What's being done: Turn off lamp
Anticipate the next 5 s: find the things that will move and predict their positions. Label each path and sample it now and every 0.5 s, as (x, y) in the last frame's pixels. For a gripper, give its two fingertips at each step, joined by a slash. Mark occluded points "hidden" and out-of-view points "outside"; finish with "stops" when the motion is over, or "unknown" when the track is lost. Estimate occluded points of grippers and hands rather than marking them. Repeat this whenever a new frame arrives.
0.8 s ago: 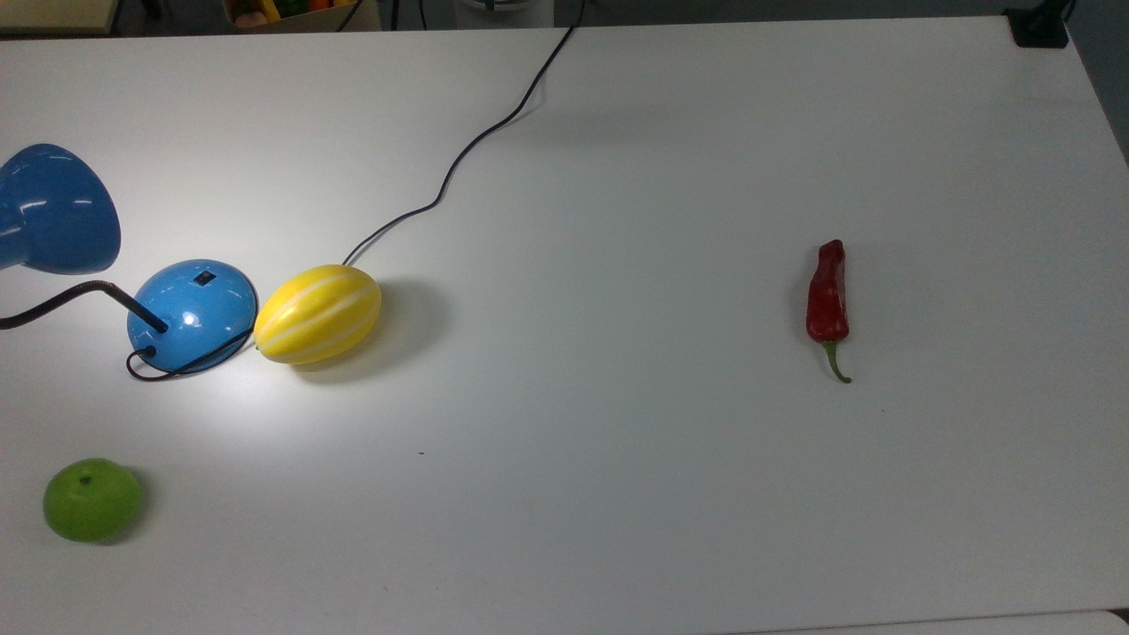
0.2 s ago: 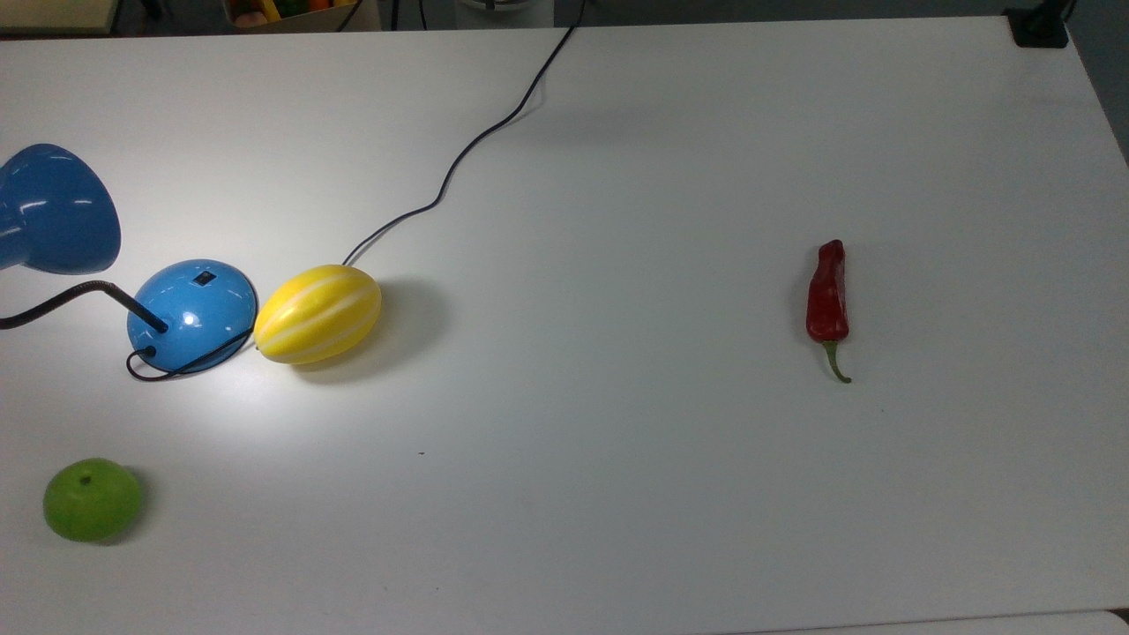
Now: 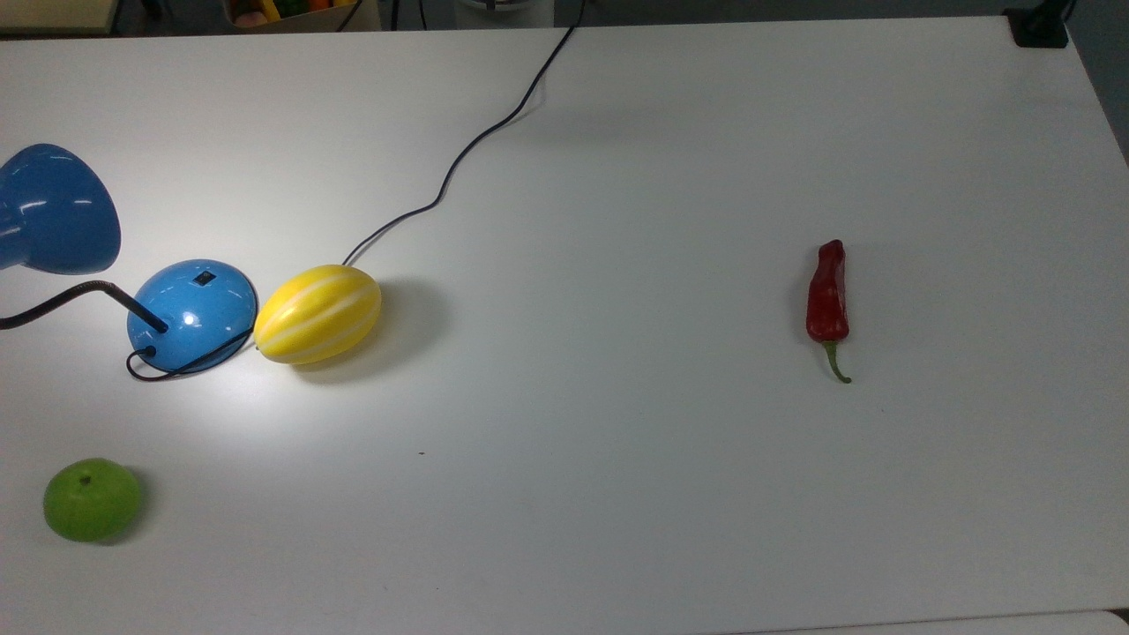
gripper: outside (400, 2)/(477, 4) (439, 10)/(440, 10) (420, 32)/(421, 32) (349, 90)/(350, 90) (287, 141)/(288, 142) (254, 198)/(255, 198) (216, 233)/(217, 234) (205, 259)/(205, 259) (203, 269)/(203, 269) (206, 271)/(207, 271)

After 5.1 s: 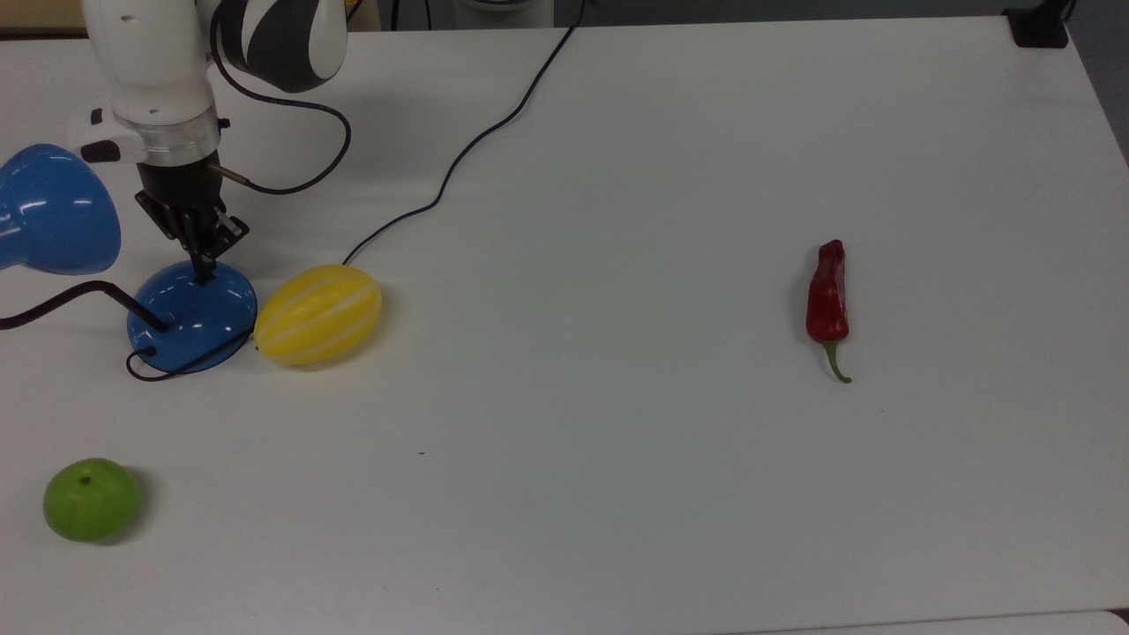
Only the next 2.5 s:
gripper: (206, 271)/(207, 271) (208, 271)/(209, 271) (219, 265)/(219, 265) (265, 244)/(265, 244) (384, 161)/(385, 161) (461, 41)/(462, 41)

